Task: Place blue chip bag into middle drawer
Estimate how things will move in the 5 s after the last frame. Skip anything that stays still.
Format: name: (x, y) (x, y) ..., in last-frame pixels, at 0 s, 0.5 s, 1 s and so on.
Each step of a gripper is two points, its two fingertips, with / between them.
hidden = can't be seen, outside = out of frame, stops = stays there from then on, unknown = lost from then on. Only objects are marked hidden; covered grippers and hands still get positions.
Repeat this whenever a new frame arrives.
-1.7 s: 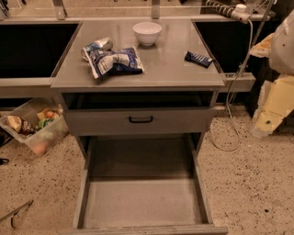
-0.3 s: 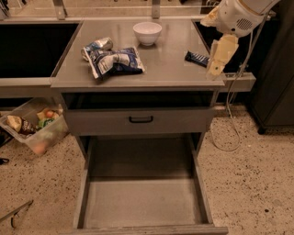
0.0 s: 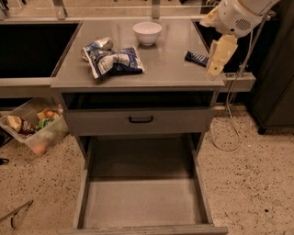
blue chip bag: (114, 62) (114, 62) (114, 62) (114, 62) (114, 62) (114, 62) (114, 63) (113, 63) (112, 61) (113, 56) (125, 40)
robot gripper: (210, 79)/(200, 23) (188, 70)/(175, 16) (164, 68)/(149, 16) (143, 71)/(128, 20) (136, 74)/(122, 24) (131, 76)/(118, 28) (126, 81)/(113, 38) (122, 81)/(110, 47) (118, 73)/(110, 48) (117, 63)/(113, 45) (129, 49)/(126, 27)

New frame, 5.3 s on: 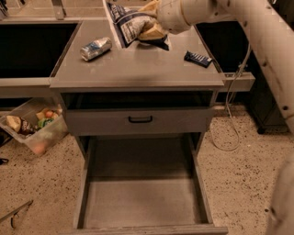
blue chip bag: (136, 27) (127, 46) (121, 56) (122, 66) (131, 89) (138, 117) (138, 132) (141, 147) (147, 172) (146, 182) (144, 185)
robot gripper: (139, 38)/(137, 13) (131, 57)/(129, 33) (125, 67)/(124, 44) (127, 76)/(125, 52) (134, 100)/(135, 77) (141, 127)/(142, 106) (141, 143)/(142, 123) (144, 157)/(145, 137) (150, 182)/(152, 163) (148, 192)/(151, 175) (145, 195)/(149, 178)

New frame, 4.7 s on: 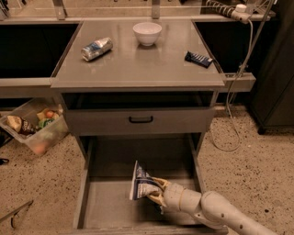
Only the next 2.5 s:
blue chip bag: (145, 186) (143, 185) (142, 185) (142, 185) (142, 185) (138, 199)
robot gripper: (147, 196)/(150, 179) (144, 195)/(148, 178) (143, 194)/(147, 178) (143, 194)/(147, 178) (142, 195)/(147, 179) (142, 206)/(155, 170)

